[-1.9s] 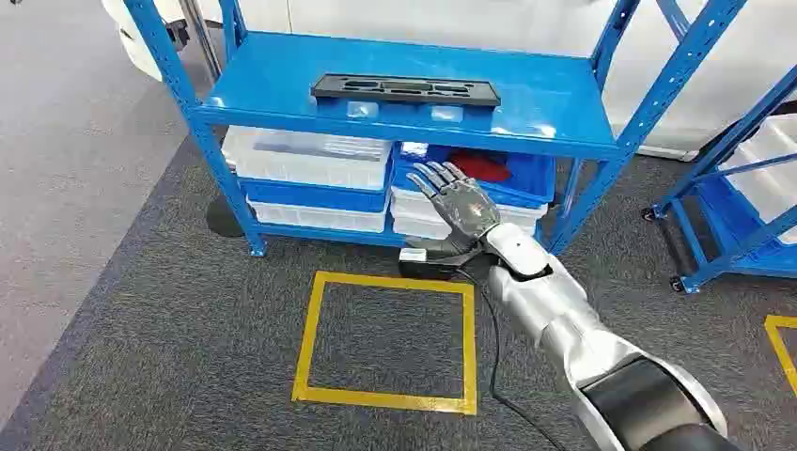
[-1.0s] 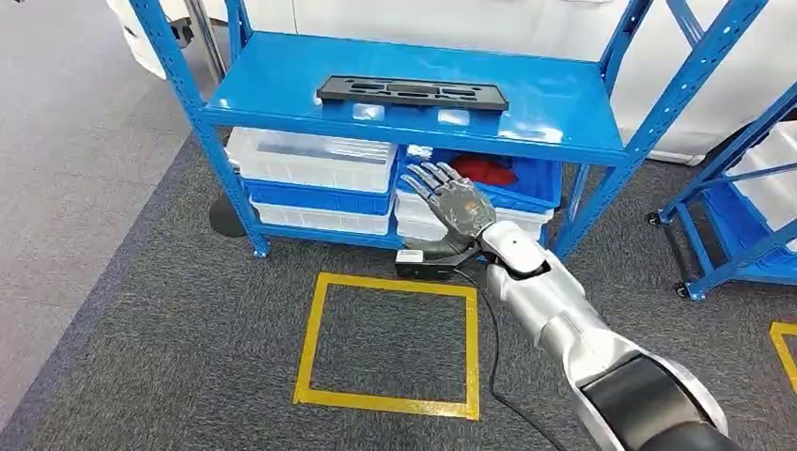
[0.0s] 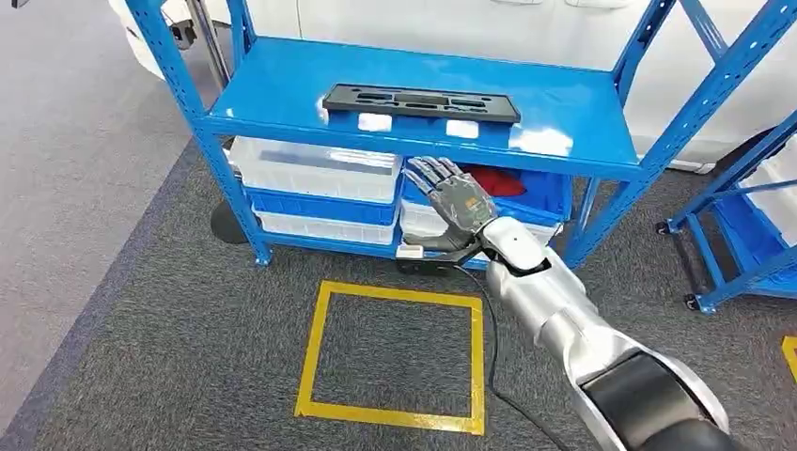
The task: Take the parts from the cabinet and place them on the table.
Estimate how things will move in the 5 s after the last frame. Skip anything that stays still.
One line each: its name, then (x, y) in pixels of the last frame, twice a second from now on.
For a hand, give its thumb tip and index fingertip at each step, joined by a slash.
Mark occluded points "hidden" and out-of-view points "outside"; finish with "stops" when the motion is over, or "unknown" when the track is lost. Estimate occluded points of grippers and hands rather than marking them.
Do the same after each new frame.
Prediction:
black license plate holder: (421, 103) (425, 113) (430, 123) (421, 136) (438, 148) (430, 157) (437, 174) (435, 190) (434, 205) (441, 218) (449, 213)
right robot hand: (403, 238)/(403, 171) (405, 239)/(405, 172) (407, 240)/(407, 173) (421, 244)/(422, 178) (415, 245)/(413, 177) (420, 249)/(418, 184) (421, 254)/(420, 189) (423, 256)/(422, 190) (426, 253)/(427, 187) (428, 254)/(427, 191) (444, 239)/(440, 194)

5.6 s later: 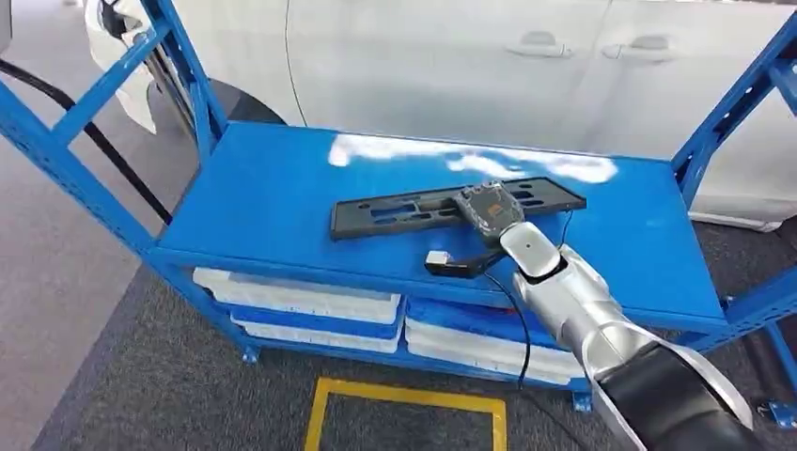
black license plate holder: (458, 207) (442, 209) (370, 50) (427, 143) (398, 230) (427, 218) (442, 209) (440, 203) (436, 199) stops
right robot hand: (463, 222)/(456, 197) (456, 221)/(447, 199) (435, 110)/(436, 85) (441, 222)/(456, 191) (427, 289)/(438, 262) (446, 278)/(458, 250) (457, 272)/(470, 248) (455, 265)/(467, 245) (454, 260)/(467, 240) stops

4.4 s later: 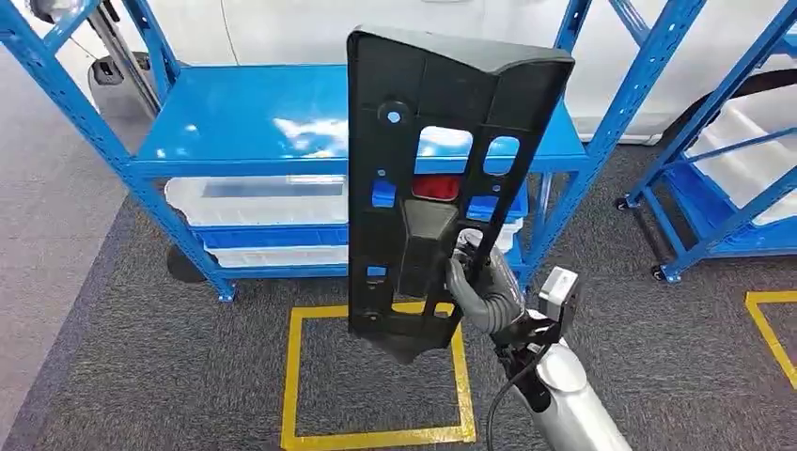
black license plate holder: (436, 196) (433, 194) (442, 197) (464, 198) (475, 202) (477, 204) (480, 204) (482, 203) (484, 204) (485, 206) (502, 211)
right robot hand: (452, 259)/(466, 237) (450, 258)/(464, 235) (456, 259)/(470, 238) (474, 264)/(489, 243) (481, 272)/(498, 250) (481, 275)/(499, 253) (483, 275)/(501, 253) (484, 274)/(502, 253) (485, 275)/(504, 254) (486, 276)/(506, 255) (505, 281)/(524, 261)

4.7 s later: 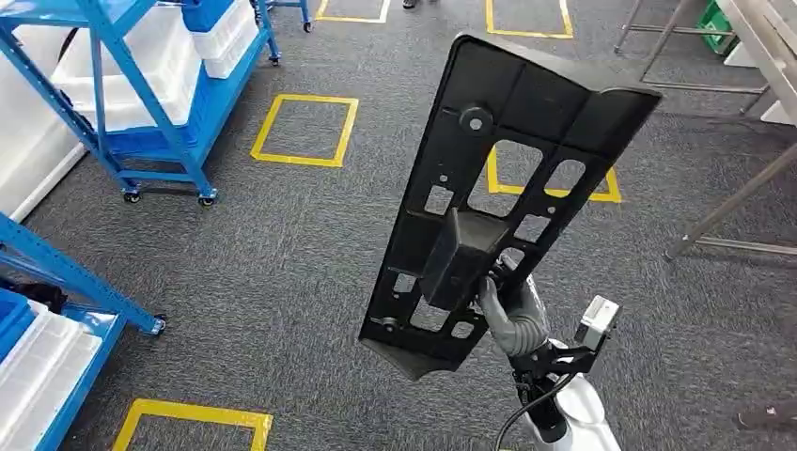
black license plate holder: (486, 207) (513, 214) (538, 220) (560, 226) (583, 232) (589, 229) (594, 226) (587, 229) (566, 236) (560, 222) (542, 228)
right robot hand: (487, 277)/(507, 255) (517, 284)/(536, 264) (544, 292)/(561, 272) (565, 298)/(583, 280) (585, 304)/(604, 288) (589, 303)/(608, 287) (592, 301)/(613, 286) (584, 304)/(606, 288) (564, 308)/(585, 291) (559, 294)/(579, 275) (553, 295)/(569, 278)

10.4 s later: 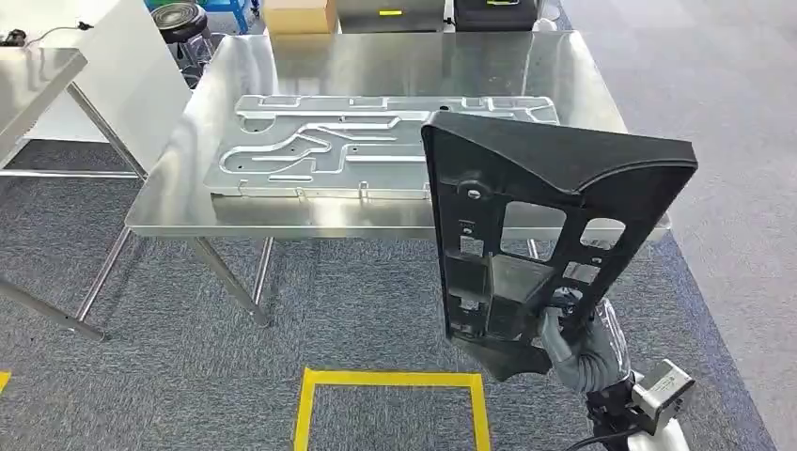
black license plate holder: (536, 244) (536, 242) (538, 217) (529, 56) (549, 114) (536, 171) (524, 188) (527, 179) (532, 160) (536, 141) (502, 112)
right robot hand: (548, 309)/(565, 293) (545, 304)/(564, 288) (543, 284)/(560, 267) (574, 106)/(583, 80) (567, 135)/(569, 107) (548, 178)/(542, 152) (529, 198)/(544, 155) (561, 216)/(589, 182) (645, 263)/(681, 265) (728, 310)/(774, 347) outside

